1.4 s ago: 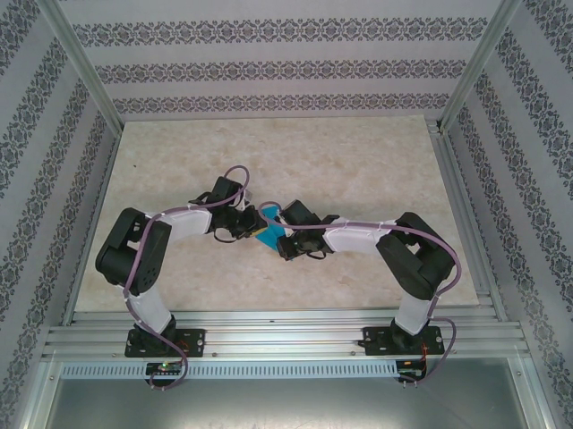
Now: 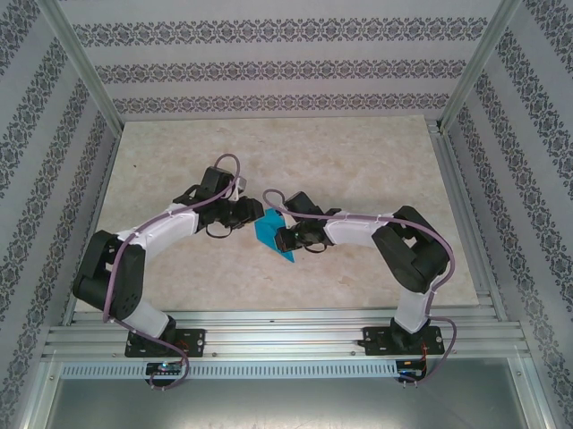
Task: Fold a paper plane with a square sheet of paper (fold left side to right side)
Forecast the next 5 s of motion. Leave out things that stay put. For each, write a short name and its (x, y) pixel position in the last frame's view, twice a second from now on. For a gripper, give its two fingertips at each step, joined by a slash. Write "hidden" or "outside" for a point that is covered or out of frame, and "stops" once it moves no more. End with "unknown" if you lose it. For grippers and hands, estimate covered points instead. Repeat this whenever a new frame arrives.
robot's left gripper: (257, 219)/(264, 215) (263, 238)/(268, 235) (271, 233)/(275, 231) stops
robot's right gripper: (278, 244)/(278, 244) (283, 244)/(283, 244) (281, 242)/(282, 242) (281, 236)/(287, 236) (280, 242)/(288, 240) (284, 248)/(290, 246) (290, 244)/(290, 244) (288, 244)/(290, 244) (281, 228)/(289, 227) (283, 234)/(285, 234) (284, 235)/(284, 235)

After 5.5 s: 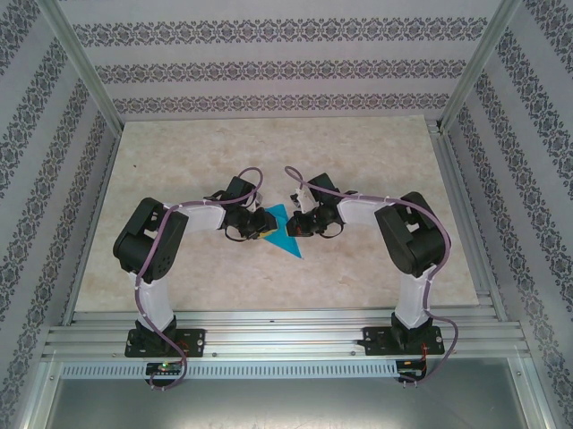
robot's left gripper: (270, 233)/(276, 230) (270, 233)/(276, 230) (270, 233)/(276, 229) (272, 224)/(277, 221) (283, 226)/(286, 224) (280, 234)/(282, 233) stops
robot's right gripper: (287, 234)/(287, 234) (288, 232)/(288, 232) (288, 233)/(288, 233) (288, 233)/(288, 233) (288, 233)/(288, 233) (288, 233)/(288, 233) (288, 233)/(288, 233) (288, 233)/(289, 233) (290, 224)/(295, 225) (288, 241)/(292, 241) (289, 247)/(293, 247)

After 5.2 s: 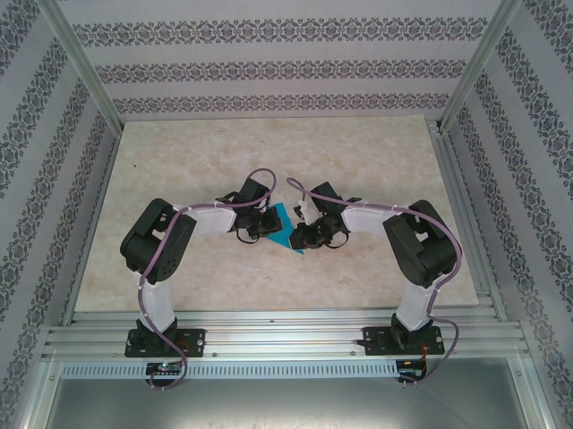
robot's left gripper: (278, 230)/(280, 230) (278, 230)/(279, 230) (280, 231)/(281, 230) (281, 231)/(281, 231) (281, 231)/(281, 231) (280, 231)/(282, 230) (281, 224)/(282, 223) (291, 233)/(292, 233) (290, 235)/(291, 234) (282, 228)/(284, 227) (272, 211)/(274, 210)
robot's right gripper: (291, 248)/(295, 248) (292, 249)/(295, 249) (295, 253)/(297, 253) (302, 264)/(304, 264) (290, 238)/(291, 238) (295, 249)/(296, 249) stops

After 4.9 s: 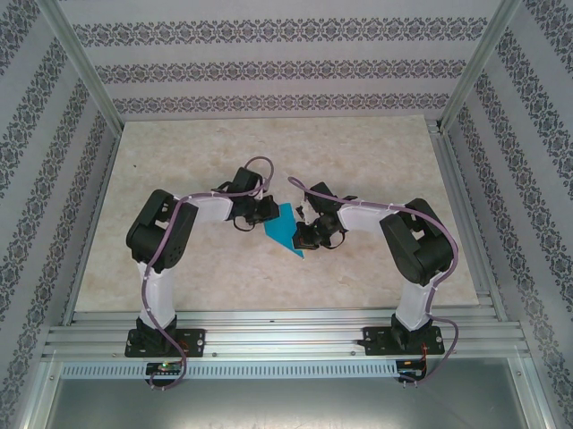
blue folded paper: (283, 227) (284, 228) (285, 228) (286, 229) (287, 229) (288, 226) (291, 203) (295, 175) (296, 172) (295, 177) (289, 203)
robot's left gripper: (275, 215)/(277, 215) (260, 195)/(262, 195) (240, 194)/(250, 189) (264, 220)/(273, 212) (274, 221)/(283, 214) (284, 222)/(288, 219) (291, 195)/(291, 195) (296, 166)/(296, 166) (297, 167)/(297, 167) (252, 164)/(265, 161) (170, 202)/(191, 185)
robot's right gripper: (296, 249)/(296, 249) (296, 249)/(296, 249) (301, 237)/(307, 237) (301, 232)/(309, 234) (301, 235)/(307, 236) (301, 234)/(307, 235) (317, 209)/(333, 215) (308, 206)/(316, 207) (302, 207)/(303, 207) (302, 208)/(302, 208) (306, 231)/(306, 231)

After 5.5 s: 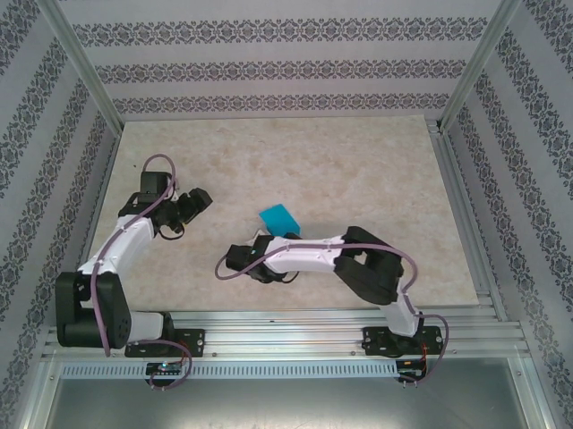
blue folded paper: (283, 229) (281, 232) (284, 233) (287, 236) (288, 238) (287, 241) (287, 243) (286, 245) (288, 246) stops
robot's left gripper: (192, 219)/(209, 203) (246, 234)/(262, 223) (274, 220)/(276, 219) (281, 221)/(281, 220) (281, 224)/(281, 224) (271, 224)/(280, 222) (266, 228)/(281, 234) (277, 260)/(294, 268) (281, 258)/(297, 266) (280, 262)/(293, 269) (285, 262)/(298, 270)
robot's right gripper: (288, 259)/(298, 243) (292, 225)/(324, 211) (313, 210)/(330, 212) (301, 216)/(310, 218) (294, 220)/(298, 221) (297, 223)/(297, 223) (296, 226)/(296, 226) (299, 226)/(299, 226) (300, 228)/(300, 228) (300, 230)/(300, 230) (301, 232)/(301, 232)

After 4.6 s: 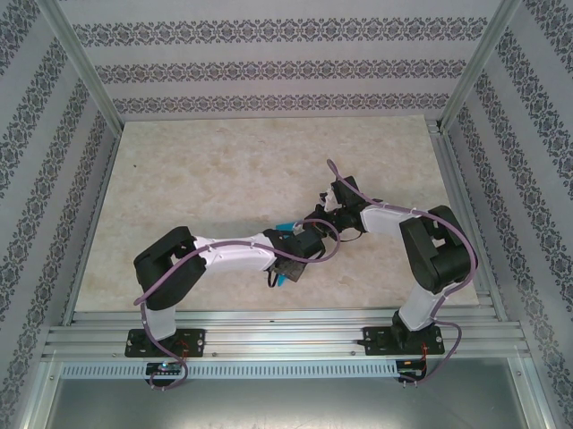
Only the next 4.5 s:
blue folded paper: (290, 248) (290, 249) (290, 250) (293, 247) (292, 243) (291, 240) (291, 238) stops
robot's left gripper: (281, 261)/(294, 269) (283, 263)/(294, 271) (284, 267)/(289, 270) (289, 262)/(290, 262) (288, 263)/(288, 263) (290, 256)/(291, 256) (289, 257)/(290, 256) (289, 255)/(290, 255) (288, 255)/(289, 255) (283, 249)/(291, 247)
robot's right gripper: (301, 231)/(301, 231) (301, 232)/(301, 232) (302, 232)/(302, 232) (306, 225)/(312, 229) (316, 223)/(324, 228) (305, 232)/(311, 236) (294, 241)/(302, 245) stops

